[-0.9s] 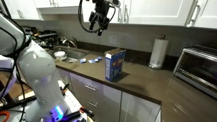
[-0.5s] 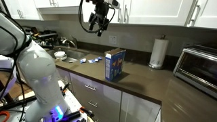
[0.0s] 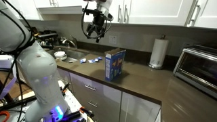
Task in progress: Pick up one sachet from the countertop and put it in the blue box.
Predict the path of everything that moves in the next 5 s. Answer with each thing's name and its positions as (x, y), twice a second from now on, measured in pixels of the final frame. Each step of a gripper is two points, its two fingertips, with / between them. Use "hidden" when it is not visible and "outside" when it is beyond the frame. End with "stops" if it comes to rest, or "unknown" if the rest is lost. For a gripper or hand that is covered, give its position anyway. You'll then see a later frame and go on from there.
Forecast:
blue and white sachet: (96, 60) (96, 60) (96, 60) (96, 60) (96, 60) (96, 60) (96, 60) (96, 60) (96, 60) (93, 59) (89, 58)
gripper: (97, 42)/(89, 39) (95, 47)/(87, 45) (97, 47)/(89, 46) (97, 47)/(89, 46) (96, 52)/(88, 51) (95, 57)/(88, 56) (96, 58)/(89, 57) (99, 60)/(92, 60) (98, 61)/(95, 61) (94, 59)/(92, 59) (89, 59)/(88, 58)

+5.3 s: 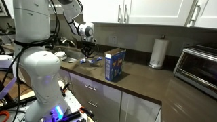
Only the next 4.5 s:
blue and white sachet: (86, 57) (84, 54) (86, 48) (92, 43) (100, 38) (105, 40) (110, 43) (114, 45) (115, 47) hidden
gripper: (87, 59)/(86, 58) (85, 56)/(83, 56) (88, 49)/(86, 49) (93, 45)/(92, 44) (100, 40)/(99, 40) (108, 40)/(107, 40) (112, 44)/(111, 43) (112, 48)/(111, 47) (113, 50)/(113, 49) (114, 48)/(112, 46)

